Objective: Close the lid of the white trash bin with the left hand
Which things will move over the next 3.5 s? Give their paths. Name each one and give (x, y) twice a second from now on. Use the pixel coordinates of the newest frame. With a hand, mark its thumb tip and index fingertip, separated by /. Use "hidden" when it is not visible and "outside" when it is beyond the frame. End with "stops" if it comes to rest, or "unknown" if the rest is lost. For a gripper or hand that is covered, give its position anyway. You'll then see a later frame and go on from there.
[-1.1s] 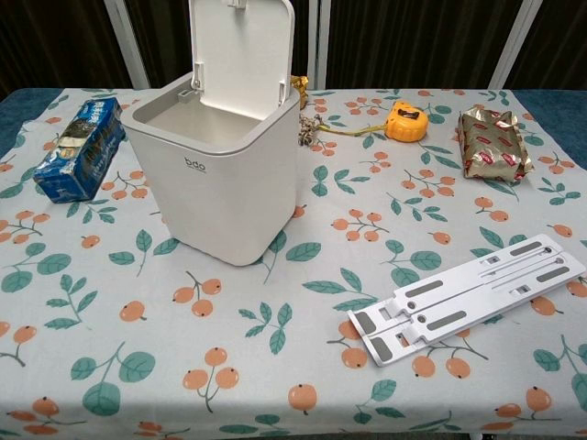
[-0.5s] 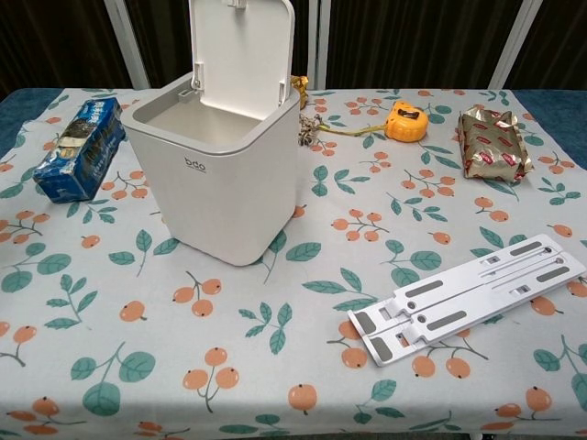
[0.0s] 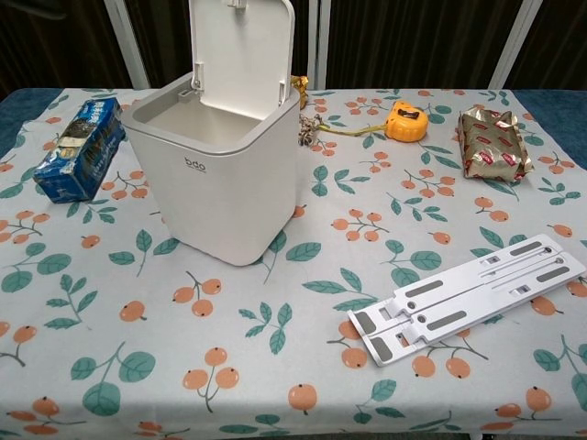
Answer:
white trash bin lid: (241, 53) (241, 53) (237, 54) (223, 64) (205, 88) (208, 104) (211, 110) (210, 111)
left robot hand: (65, 16)/(115, 0) (203, 28)/(249, 0) (214, 56)/(253, 2) (187, 79)/(234, 27) (150, 122)/(209, 84) (146, 159)/(209, 101) (144, 179)/(208, 115) (142, 184)/(205, 116)

